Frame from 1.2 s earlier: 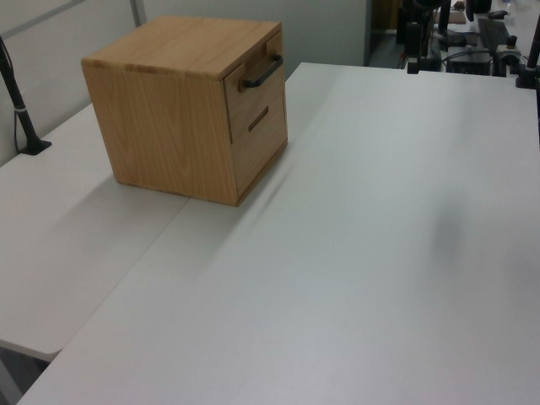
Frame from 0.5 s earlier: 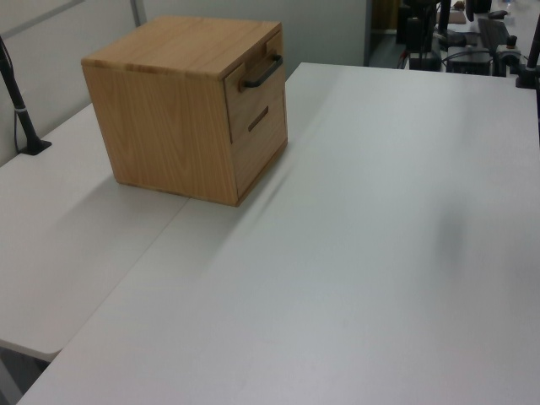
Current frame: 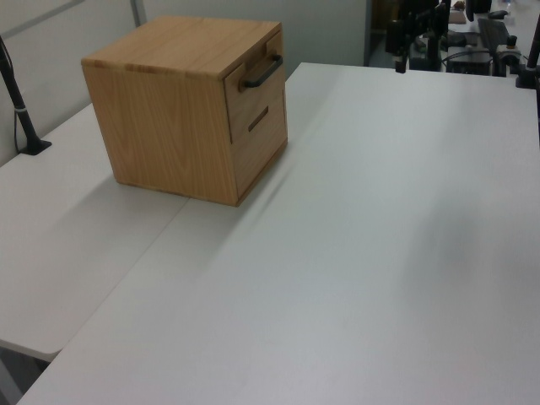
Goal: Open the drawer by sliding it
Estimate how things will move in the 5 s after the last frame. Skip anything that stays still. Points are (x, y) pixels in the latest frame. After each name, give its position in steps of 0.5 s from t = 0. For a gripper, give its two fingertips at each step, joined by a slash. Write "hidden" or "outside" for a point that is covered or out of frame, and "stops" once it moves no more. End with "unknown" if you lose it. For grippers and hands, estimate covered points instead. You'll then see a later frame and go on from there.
wooden drawer with black handle: (222, 82) (222, 82) (222, 82) (222, 82) (222, 82) (222, 82) (222, 82) (235, 84) (262, 88) (287, 91) (298, 92)
gripper: (431, 60)/(401, 73) (381, 71)/(342, 65) (330, 75)/(297, 55) (296, 81)/(273, 55) (281, 83)/(265, 62) (271, 79)/(261, 67) (268, 77)/(263, 72) (279, 79)/(274, 74) (313, 84)/(309, 79) (340, 88)/(336, 83) (350, 100)/(340, 90)

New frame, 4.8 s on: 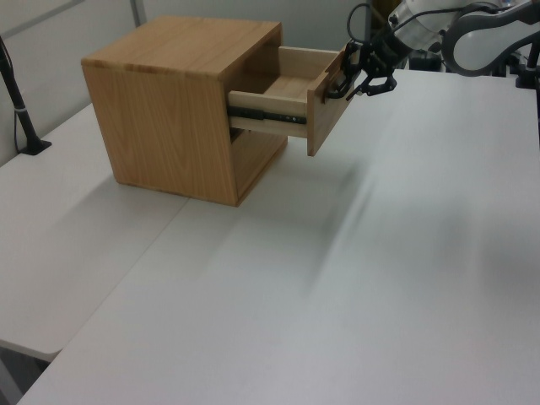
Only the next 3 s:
gripper: (345, 97)/(338, 89) (366, 94)/(342, 73) (380, 62)/(347, 37) (400, 58)/(361, 53) (436, 63)/(422, 82) (433, 61)/(427, 80) (423, 49)/(416, 69)

